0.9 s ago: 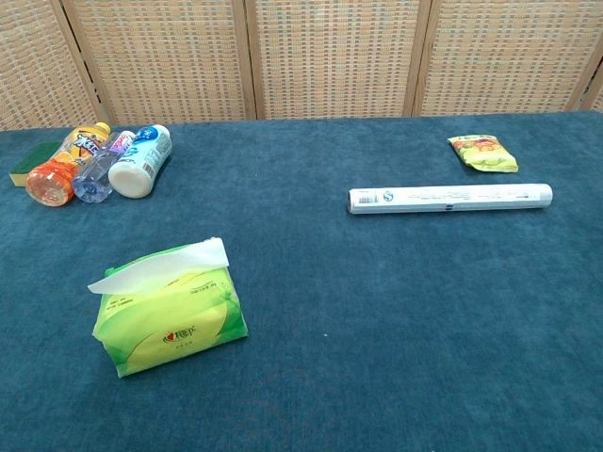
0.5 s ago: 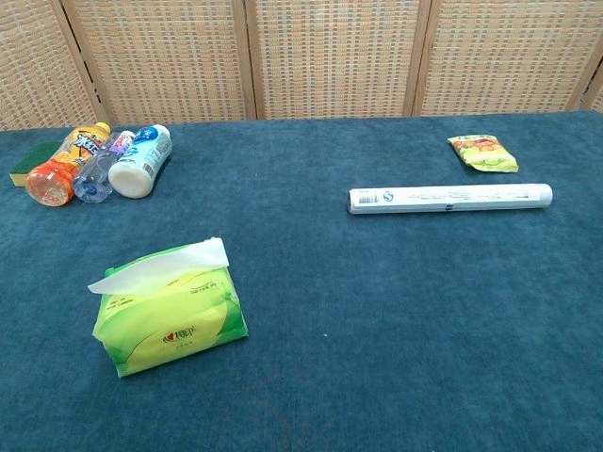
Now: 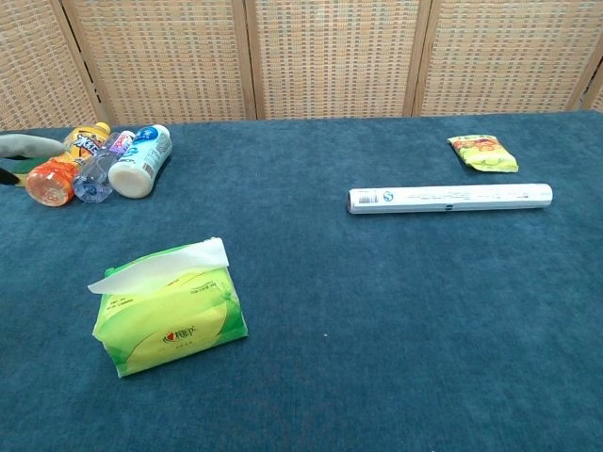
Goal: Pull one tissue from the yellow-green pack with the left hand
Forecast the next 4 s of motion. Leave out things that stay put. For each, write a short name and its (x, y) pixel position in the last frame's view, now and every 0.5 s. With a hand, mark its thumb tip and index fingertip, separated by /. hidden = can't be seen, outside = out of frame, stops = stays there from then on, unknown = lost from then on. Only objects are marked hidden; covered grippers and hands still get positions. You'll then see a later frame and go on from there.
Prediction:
white tissue: (165, 267) (165, 267) (165, 267) (166, 265) (162, 259) (115, 143) (106, 126) (122, 192) (120, 255)
left robot hand: (0, 252)/(65, 148) (123, 288)/(165, 204) (155, 292)/(181, 227) (162, 272)/(166, 250) (163, 248)/(158, 242) (84, 77)/(80, 73) (67, 71)/(63, 66) (81, 177)/(87, 150) (56, 211)/(95, 96)

